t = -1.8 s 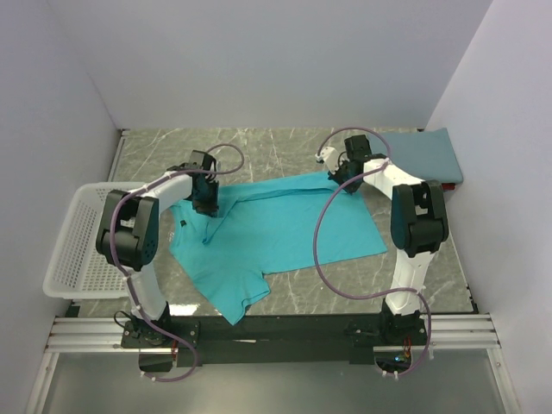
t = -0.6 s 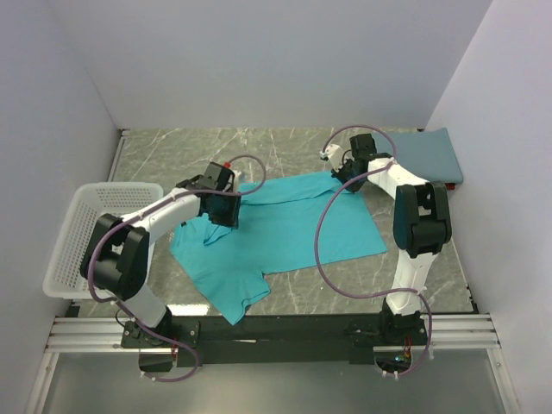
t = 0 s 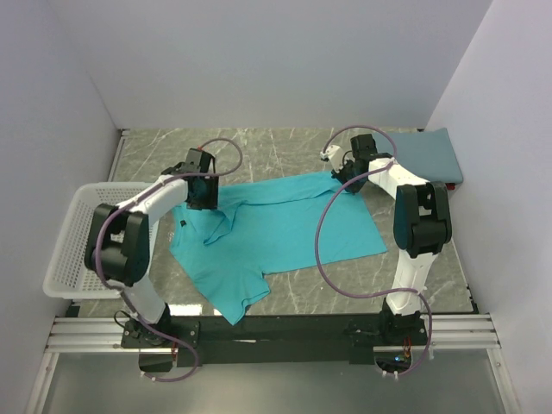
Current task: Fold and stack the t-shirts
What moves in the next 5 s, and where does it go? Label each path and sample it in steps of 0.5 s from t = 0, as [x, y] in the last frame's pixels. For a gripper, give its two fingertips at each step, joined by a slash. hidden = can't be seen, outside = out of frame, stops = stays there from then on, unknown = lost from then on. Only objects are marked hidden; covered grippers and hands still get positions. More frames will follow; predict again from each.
robot's left gripper: [203, 209]/[215, 209] [212, 219]/[215, 219] [212, 216]/[213, 216] [220, 224]/[220, 224] [214, 222]/[229, 225] [215, 220]/[229, 222] [215, 221]/[228, 224] [215, 221]/[228, 224] [205, 213]/[226, 216] [185, 199]/[206, 195] [192, 206]/[212, 202]
robot's right gripper: [347, 190]/[347, 190] [348, 190]/[348, 190] [348, 190]/[348, 190] [348, 190]/[348, 190] [348, 191]/[348, 191] [349, 192]/[350, 191] [351, 194]/[355, 189] [355, 189]/[355, 189] [351, 190]/[361, 178] [342, 170]/[352, 164] [343, 173]/[351, 169]

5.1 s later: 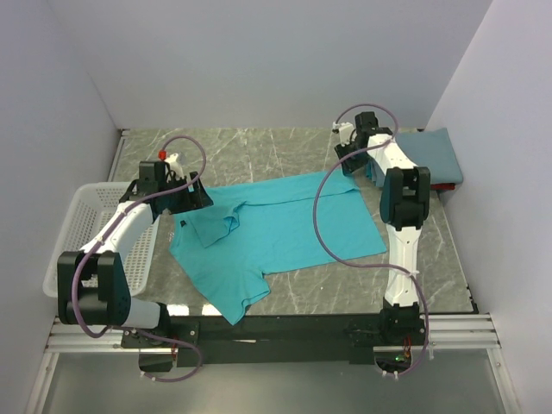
turquoise t-shirt: [269, 235] [272, 230] [284, 214] [284, 214] [284, 214] [284, 214] [284, 214] [284, 214] [283, 213] [279, 208] [260, 193]
robot's left gripper: [193, 206]/[212, 202] [194, 207]/[213, 203] [195, 206]/[213, 202] [203, 184]/[218, 181] [218, 198]/[221, 198] [240, 203]/[242, 203] [253, 207]/[255, 208] [256, 206]/[257, 206] [210, 187]/[210, 187] [213, 177]/[213, 177] [196, 159]/[196, 159]
robot's right gripper: [344, 174]/[350, 171] [348, 161]/[348, 161] [337, 135]/[357, 124] [319, 173]/[334, 152] [314, 205]/[323, 191] [320, 202]/[329, 189] [322, 202]/[332, 190] [324, 204]/[334, 191] [326, 203]/[336, 191] [328, 203]/[338, 191] [330, 203]/[342, 189]

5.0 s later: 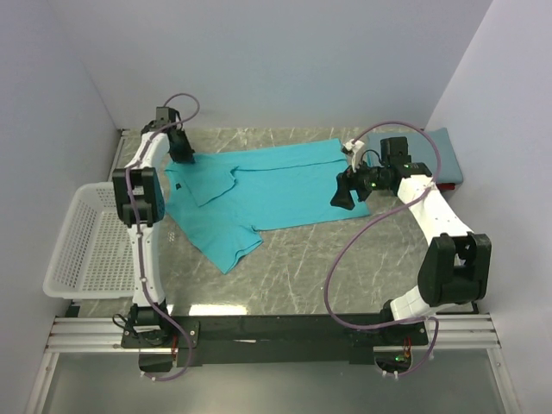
robot's left gripper: [194, 161]/[195, 161] [181, 142]/[208, 148] [238, 224]/[248, 241] [243, 241]/[246, 246] [233, 258]/[239, 261] [224, 269]/[230, 270] [224, 270]/[229, 271] [224, 255]/[224, 255] [222, 210]/[222, 210] [224, 216]/[224, 216] [217, 212]/[217, 212]
robot's right gripper: [331, 202]/[344, 188] [337, 202]/[352, 182] [338, 223]/[351, 206] [341, 224]/[354, 206] [342, 224]/[355, 206] [342, 224]/[355, 206] [342, 224]/[355, 206] [342, 224]/[355, 206] [343, 224]/[357, 206] [355, 223]/[363, 202] [368, 223]/[369, 204]

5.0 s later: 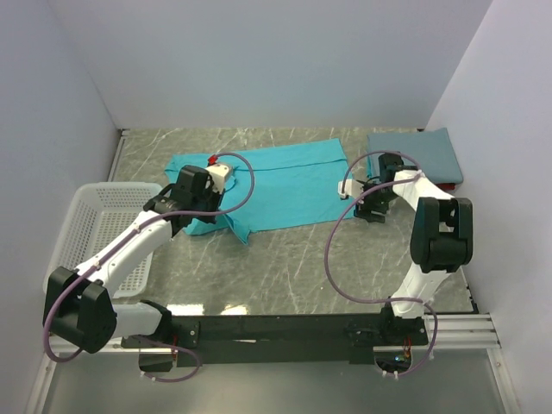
turquoise t-shirt: [263, 188] [263, 188] [263, 188] [262, 187] [261, 187] [260, 180] stops
robot's left gripper: [217, 211]/[217, 211] [217, 211]/[217, 211] [216, 210]/[216, 210] [214, 210]/[214, 210] [210, 204]/[210, 204] [205, 176]/[205, 176] [200, 162]/[200, 162] [200, 160]/[200, 160] [195, 160]/[195, 160] [196, 161]/[196, 161] [199, 156]/[199, 156]
robot's right gripper: [368, 222]/[369, 203] [369, 218]/[368, 202] [364, 217]/[364, 208] [363, 212]/[363, 212] [360, 201]/[360, 201] [357, 179]/[357, 179] [350, 172]/[350, 172] [351, 170]/[351, 170] [353, 171]/[353, 171] [349, 170]/[357, 162] [342, 161]/[352, 154]

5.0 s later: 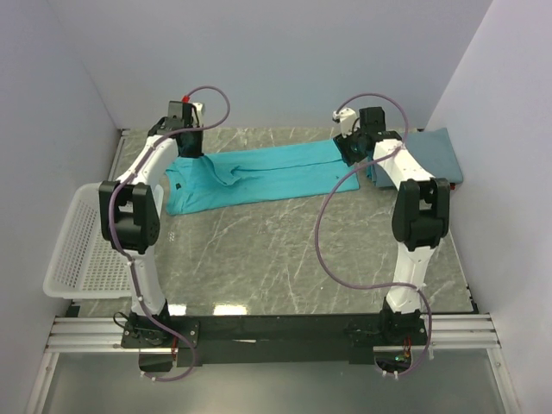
turquoise t-shirt: [259, 177] [259, 177] [259, 177] [259, 177] [259, 177] [260, 177] [263, 180] [267, 196] [270, 224] stops
robot's left gripper: [199, 155]/[199, 155] [198, 154]/[198, 154] [175, 153]/[200, 150] [165, 174]/[190, 169] [163, 195]/[190, 191] [163, 195]/[189, 191] [163, 194]/[190, 191] [164, 194]/[191, 191] [165, 194]/[192, 191] [167, 195]/[193, 192] [170, 197]/[196, 194]
robot's right gripper: [343, 161]/[353, 154] [339, 166]/[349, 160] [327, 176]/[336, 168] [318, 202]/[319, 189] [319, 192]/[320, 184] [320, 196]/[320, 196] [324, 209]/[324, 209] [321, 231]/[321, 231] [290, 271]/[288, 259] [303, 202]/[309, 197] [297, 203]/[303, 201]

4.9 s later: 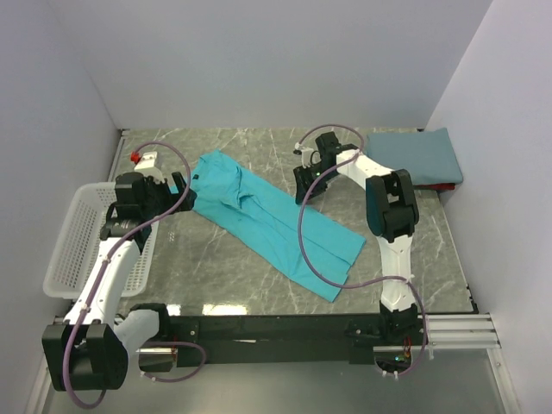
robot's left gripper: [169, 197]/[195, 194] [194, 198]/[213, 193] [215, 204]/[228, 198] [228, 195]/[228, 195] [254, 189]/[255, 189] [241, 181]/[255, 178] [198, 221]/[208, 211] [191, 212]/[200, 202] [190, 199]/[194, 195] [198, 180]/[202, 177] [223, 161]/[228, 159]
robot's right gripper: [296, 203]/[303, 200] [299, 204]/[304, 203] [301, 204]/[306, 203] [302, 204]/[307, 203] [303, 204]/[308, 203] [307, 204]/[312, 202] [308, 204]/[314, 202] [308, 206]/[315, 204] [311, 210]/[313, 210] [311, 223]/[311, 223] [304, 234]/[308, 234]

